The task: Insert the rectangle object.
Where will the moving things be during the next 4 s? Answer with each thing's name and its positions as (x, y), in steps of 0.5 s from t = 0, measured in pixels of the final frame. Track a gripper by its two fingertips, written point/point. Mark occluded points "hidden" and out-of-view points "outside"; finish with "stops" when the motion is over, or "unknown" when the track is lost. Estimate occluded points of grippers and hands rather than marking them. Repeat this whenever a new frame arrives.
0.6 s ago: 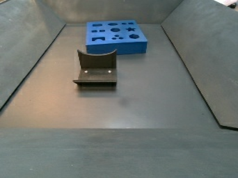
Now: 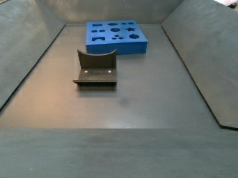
light blue rectangular peg: hidden hidden hidden (109, 1) (104, 3) (100, 7) (98, 11) (96, 13) (100, 19)
robot gripper: outside outside outside outside outside (94, 5)/(106, 6) (91, 9)/(104, 9) (90, 10)/(102, 11) (93, 17)/(106, 18)

